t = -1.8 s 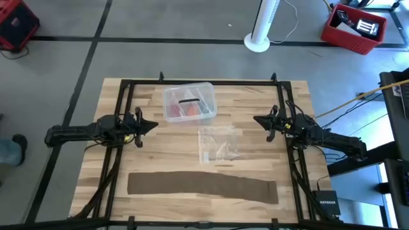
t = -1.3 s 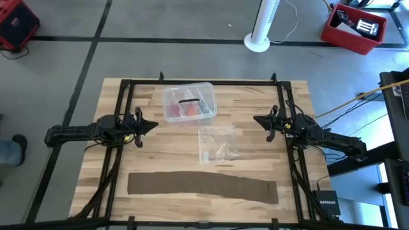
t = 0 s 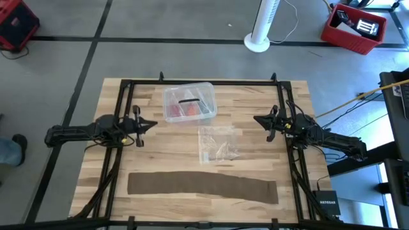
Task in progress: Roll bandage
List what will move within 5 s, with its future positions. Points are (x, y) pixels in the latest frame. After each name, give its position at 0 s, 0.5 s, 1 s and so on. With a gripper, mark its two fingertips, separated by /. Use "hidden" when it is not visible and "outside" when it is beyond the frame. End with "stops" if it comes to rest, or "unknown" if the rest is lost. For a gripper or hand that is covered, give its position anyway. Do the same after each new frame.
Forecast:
brown bandage: (203, 184) (203, 184) (203, 184) (203, 184) (203, 184) (203, 184) (203, 185) (193, 180) (186, 179) (182, 180) (181, 180)
robot's left gripper: (158, 123)/(158, 124) (157, 120)/(157, 120) (174, 130)/(174, 130) (174, 135)/(174, 135) (174, 136)/(174, 136) (174, 136)/(174, 136) (174, 136)/(174, 136) (182, 138)/(182, 138) (198, 142)/(198, 143) (208, 149)/(207, 155) (211, 150)/(210, 156)
robot's right gripper: (253, 117)/(254, 117) (255, 118)/(255, 118) (249, 155)/(249, 155) (267, 191)/(273, 184) (270, 194)/(278, 189) (268, 193)/(276, 189) (263, 184)/(264, 183) (235, 152)/(236, 151) (226, 145)/(227, 143) (219, 157)/(219, 155) (217, 158)/(217, 157)

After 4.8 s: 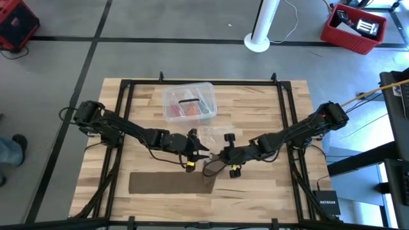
brown bandage: (181, 180) (181, 180) (181, 180) (189, 173) (196, 163) (200, 146) (203, 134) (204, 144) (204, 145) (205, 147) (206, 150)
robot's left gripper: (209, 151)/(209, 157) (211, 153)/(211, 159) (211, 158)/(211, 158) (211, 141)/(211, 141) (209, 124)/(209, 124) (206, 104)/(206, 104) (203, 96)/(203, 96) (213, 115)/(213, 115) (215, 115)/(215, 115) (214, 129)/(214, 129) (215, 142)/(215, 142)
robot's right gripper: (217, 158)/(217, 157) (217, 158)/(217, 157) (215, 159)/(215, 156) (235, 148)/(236, 138) (229, 148)/(230, 138) (236, 141)/(237, 130) (234, 142)/(235, 130) (227, 138)/(228, 127) (225, 146)/(224, 135) (218, 143)/(219, 133) (218, 134)/(218, 133)

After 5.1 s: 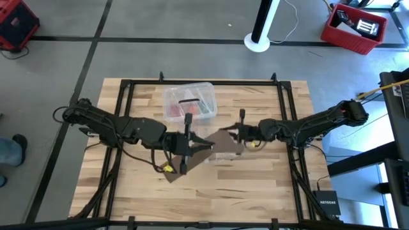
brown bandage: (206, 150) (211, 141) (210, 135) (206, 143) (202, 146) (204, 147) (205, 143) (205, 141) (205, 141) (209, 140) (211, 135)
robot's left gripper: (214, 147)/(214, 147) (212, 160)/(212, 160) (210, 149)/(210, 149) (207, 144)/(207, 144) (211, 125)/(211, 125) (213, 128)/(213, 128) (212, 123)/(212, 123) (208, 120)/(208, 120) (208, 120)/(208, 120) (206, 138)/(206, 138) (201, 157)/(201, 157)
robot's right gripper: (219, 129)/(219, 128) (224, 111)/(225, 111) (224, 111)/(225, 107) (236, 130)/(238, 117) (247, 134)/(247, 121) (242, 136)/(241, 125) (226, 135)/(226, 124) (220, 133)/(219, 123) (220, 133)/(219, 124) (218, 118)/(218, 117) (223, 101)/(223, 101)

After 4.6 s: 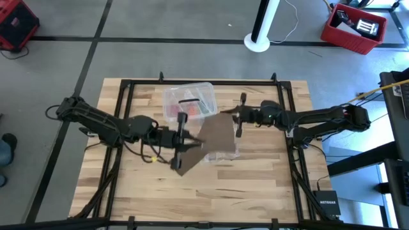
brown bandage: (210, 139) (211, 134) (210, 129) (210, 122) (209, 122) (209, 129) (205, 127) (199, 120) (204, 124) (203, 124) (201, 122)
robot's left gripper: (205, 148)/(205, 148) (200, 153)/(200, 153) (191, 122)/(191, 122) (186, 105)/(186, 105) (182, 115)/(182, 115) (176, 110)/(176, 110) (177, 115)/(177, 115) (180, 115)/(180, 115) (180, 117)/(180, 117) stops
robot's right gripper: (220, 112)/(220, 112) (223, 102)/(223, 102) (226, 129)/(226, 129) (223, 151)/(223, 149) (225, 149)/(224, 135) (222, 159)/(222, 145) (217, 149)/(218, 134) (216, 148)/(216, 133) (234, 154)/(232, 141) (220, 142)/(218, 126) (232, 137)/(230, 122)

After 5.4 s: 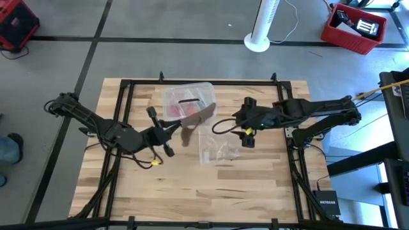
brown bandage: (196, 121) (196, 127) (197, 134) (200, 136) (203, 137) (204, 138) (201, 139) (201, 141) (201, 143) (202, 145) (202, 147)
robot's left gripper: (183, 122)/(183, 122) (184, 130)/(184, 130) (184, 129)/(184, 129) (184, 129)/(184, 129) (179, 117)/(179, 117) (186, 129)/(186, 129) (187, 134)/(187, 134) (186, 134)/(186, 134) (182, 118)/(182, 118) (185, 116)/(185, 116) (191, 127)/(191, 127)
robot's right gripper: (230, 133)/(231, 117) (219, 141)/(218, 126) (215, 144)/(214, 129) (215, 138)/(214, 134) (235, 144)/(235, 144) (225, 145)/(225, 137) (220, 138)/(220, 127) (220, 129)/(220, 128) (238, 142)/(238, 141) (244, 154)/(243, 140) (229, 154)/(226, 140)

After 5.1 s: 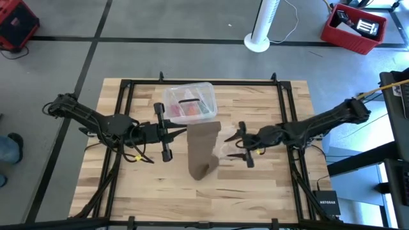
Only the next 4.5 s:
brown bandage: (203, 148) (200, 140) (199, 135) (196, 143) (193, 141) (195, 141) (197, 146) (194, 144) (189, 143) (186, 137)
robot's left gripper: (191, 127)/(191, 127) (186, 119)/(186, 119) (185, 120)/(185, 120) (183, 130)/(183, 130) (178, 127)/(178, 127) (183, 127)/(183, 127) (185, 131)/(185, 131) (185, 131)/(185, 131) (179, 135)/(179, 135) (163, 117)/(163, 117)
robot's right gripper: (226, 157)/(224, 143) (223, 154)/(221, 140) (216, 153)/(214, 140) (207, 160)/(204, 148) (209, 162)/(208, 151) (211, 156)/(210, 144) (203, 165)/(201, 153) (200, 164)/(199, 153) (208, 156)/(210, 145) (215, 151)/(217, 139)

